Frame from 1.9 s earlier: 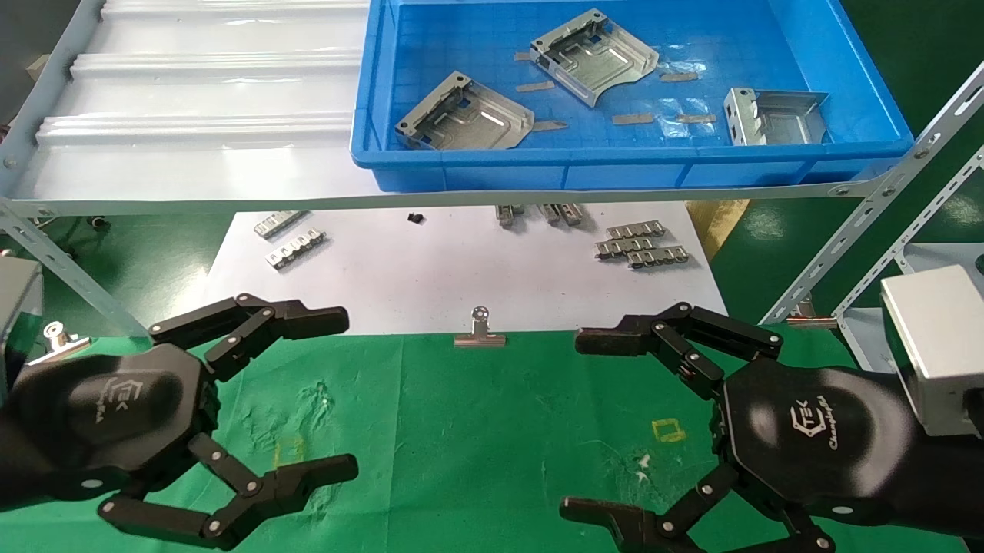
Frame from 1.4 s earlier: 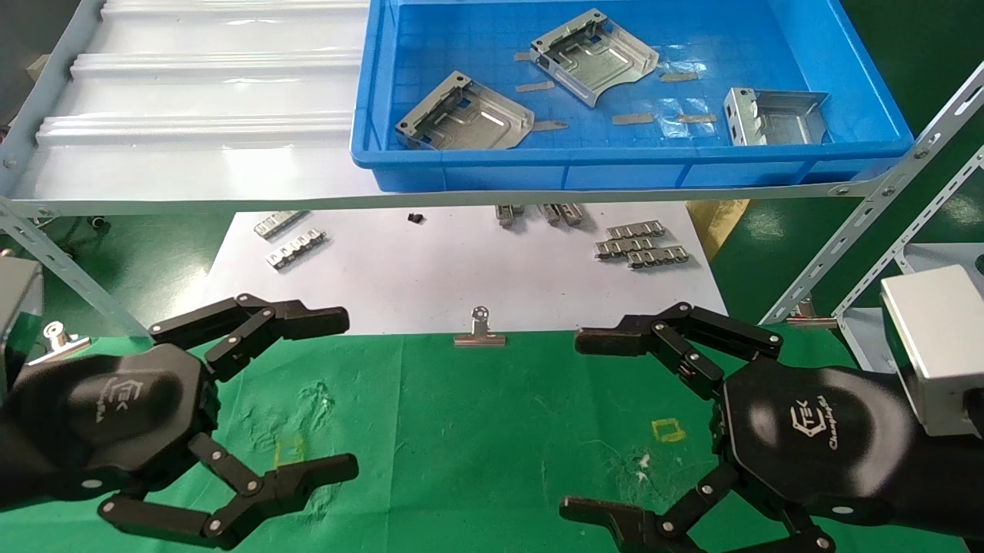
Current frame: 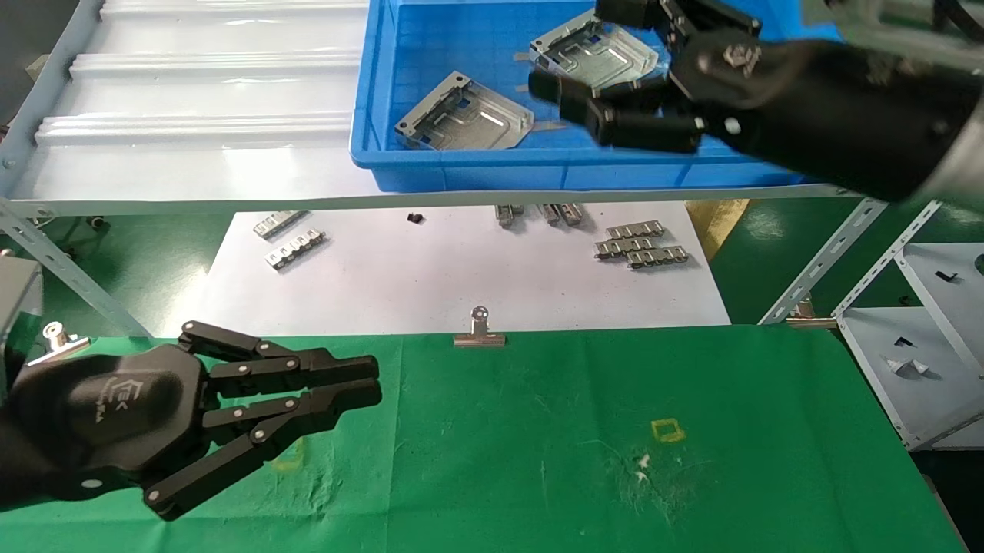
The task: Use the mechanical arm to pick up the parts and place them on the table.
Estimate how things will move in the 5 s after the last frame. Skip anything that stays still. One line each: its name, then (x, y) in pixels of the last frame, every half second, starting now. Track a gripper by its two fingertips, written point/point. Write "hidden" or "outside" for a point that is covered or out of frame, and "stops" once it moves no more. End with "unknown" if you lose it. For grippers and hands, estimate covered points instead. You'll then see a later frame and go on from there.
stamped silver metal bracket: (593, 57) (593, 57) (593, 57) (583, 59) (571, 56) (551, 36) (542, 59) (552, 64) (577, 51) (593, 43) (593, 43)
robot's left gripper: (353, 439)/(352, 411) (354, 429)/(354, 422) (354, 428)/(354, 422) (353, 438)/(353, 413) (345, 465)/(346, 390) (331, 493)/(333, 372) (325, 502)/(329, 367) stops
robot's right gripper: (523, 120)/(572, 58) (511, 91)/(561, 50) (527, 101)/(573, 66) (532, 101)/(563, 78) (533, 89)/(545, 80) (517, 38)/(520, 35) (507, 63)/(509, 60) (511, 93)/(513, 90) (548, 61)/(552, 57) (555, 66)/(571, 51) (547, 80)/(569, 58)

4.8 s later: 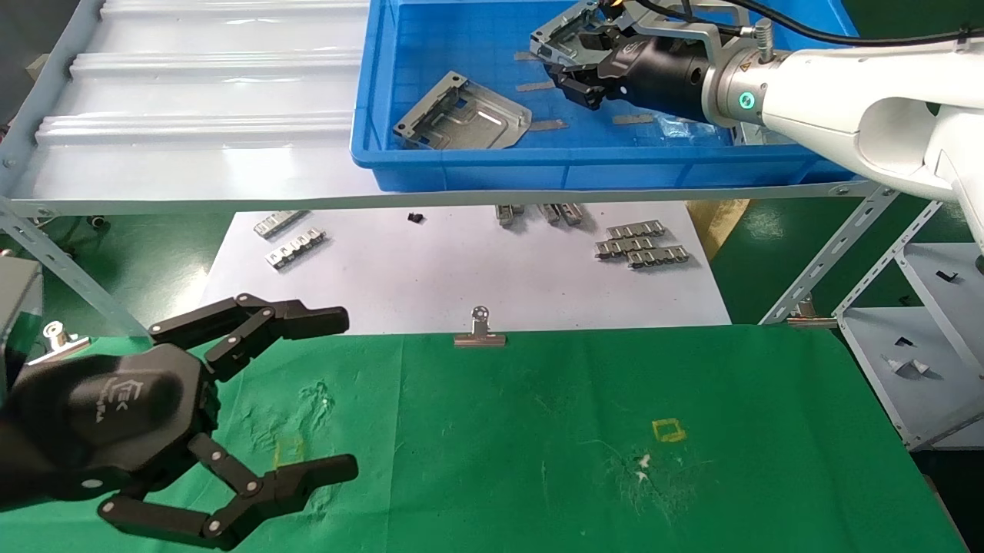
stamped silver metal bracket: (593, 43) (592, 42) hidden hidden (584, 106) (618, 276) (647, 392) (667, 418) (677, 423) stops
robot's right gripper: (550, 76)/(572, 54) (550, 80)/(566, 66) (559, 35)/(564, 31) outside (582, 164)/(583, 160) (622, 348)/(622, 343) (656, 452)/(655, 448) (685, 484)/(684, 480) (689, 471)/(688, 466) (644, 424)/(643, 403) (634, 441)/(632, 391)

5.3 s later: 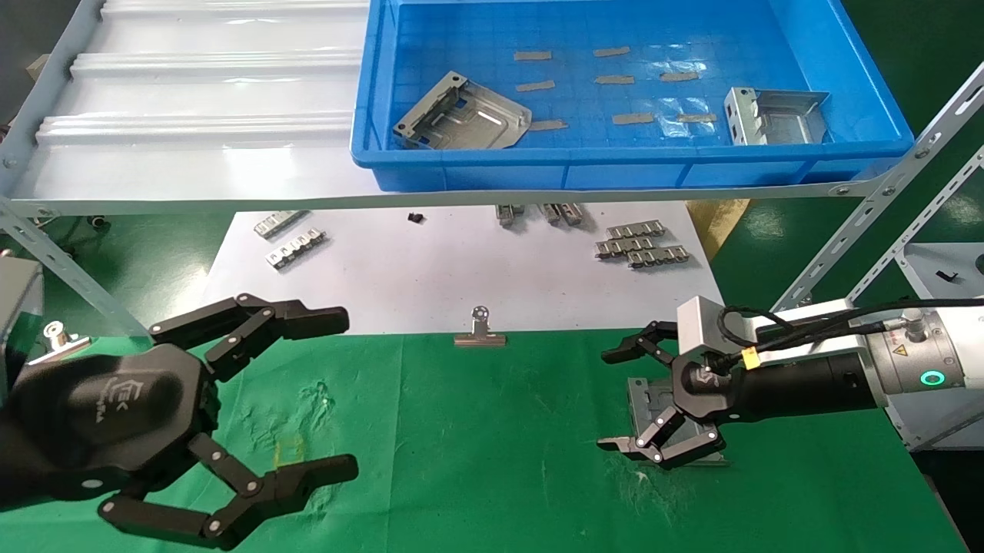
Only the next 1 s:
robot's right gripper: (604, 453)/(604, 388) (562, 458)/(568, 379) (549, 462)/(559, 369)

